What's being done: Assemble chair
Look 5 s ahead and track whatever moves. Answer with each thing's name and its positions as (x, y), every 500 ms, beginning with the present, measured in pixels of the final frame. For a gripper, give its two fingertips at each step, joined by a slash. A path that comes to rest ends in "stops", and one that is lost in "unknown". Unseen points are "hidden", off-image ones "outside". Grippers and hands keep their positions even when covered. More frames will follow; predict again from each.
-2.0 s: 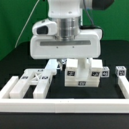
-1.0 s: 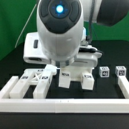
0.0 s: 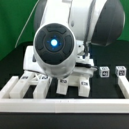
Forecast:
gripper: (59, 71)/(60, 71) (61, 73)/(62, 73) (61, 73)/(62, 73) (60, 73)/(61, 73) (54, 73)/(66, 74) (50, 72)/(69, 75) (48, 72)/(68, 74) (44, 63)/(66, 66) (24, 49)/(48, 49) (26, 56)/(46, 57) (23, 63)/(44, 64)

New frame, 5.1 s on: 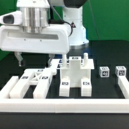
white chair backrest: (33, 83) (33, 83) (33, 83) (33, 83) (33, 83) (33, 83) (33, 83) (32, 83) (30, 80) (29, 66) (32, 55)
gripper: (23, 64)/(44, 66) (28, 76)/(49, 78) (27, 77)/(49, 79) (23, 74)/(44, 74) (26, 80)/(46, 81) (30, 82)/(50, 83) (34, 83)/(47, 84) (36, 84)/(45, 84) (36, 84)/(45, 84) (33, 65)/(42, 65) (42, 47)/(52, 47)

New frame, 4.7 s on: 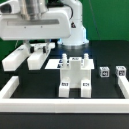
white chair seat with legs: (75, 77) (75, 77) (75, 77) (75, 77) (75, 77) (75, 77) (75, 77) (76, 77) (76, 76) (74, 77) (72, 77)
white chair backrest: (28, 55) (34, 54) (44, 52) (61, 50) (70, 47) (74, 47) (77, 48) (75, 50) (76, 55) (73, 61) (72, 62)
gripper: (34, 53)/(43, 52) (42, 51)/(51, 51) (52, 45)/(61, 44) (71, 47)/(81, 47) (82, 42)/(91, 42) (81, 43)/(90, 42) (85, 44)/(94, 44) (81, 46)/(90, 46) (82, 52)/(91, 52) (80, 59)/(88, 59) (79, 60)/(88, 60)

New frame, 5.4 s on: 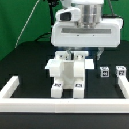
gripper: (74, 59)/(94, 60) (73, 59)/(94, 60) (73, 59)/(94, 60) (86, 42)/(107, 42) (104, 38)/(124, 38) (108, 46)/(127, 46) (110, 59)/(128, 60) (115, 66)/outside (115, 69)/outside (118, 69)/outside (120, 69)/(128, 70)

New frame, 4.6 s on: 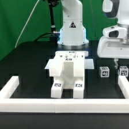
white cube nut with markers: (123, 71) (122, 70) (115, 45) (113, 39) (101, 33) (88, 36) (81, 42) (80, 47) (80, 50) (80, 52) (78, 52)
gripper: (120, 69)/(128, 70) (120, 69)/(128, 70) (112, 41)/(120, 41) (109, 37)/(118, 37) (91, 28)/(100, 28) (84, 32)/(92, 31) (73, 40)/(82, 40) (73, 46)/(82, 46) (74, 48)/(83, 48) (74, 50)/(83, 49) (69, 50)/(88, 49)

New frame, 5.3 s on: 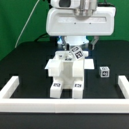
gripper: (69, 50)/(88, 49) (68, 47)/(88, 46) (68, 51)/(89, 50) (67, 52)/(87, 50) (67, 52)/(87, 50) (67, 52)/(87, 50) (73, 51)/(82, 50) (73, 51)/(82, 50) (73, 51)/(82, 50) (74, 50)/(82, 52) (72, 50)/(85, 53)

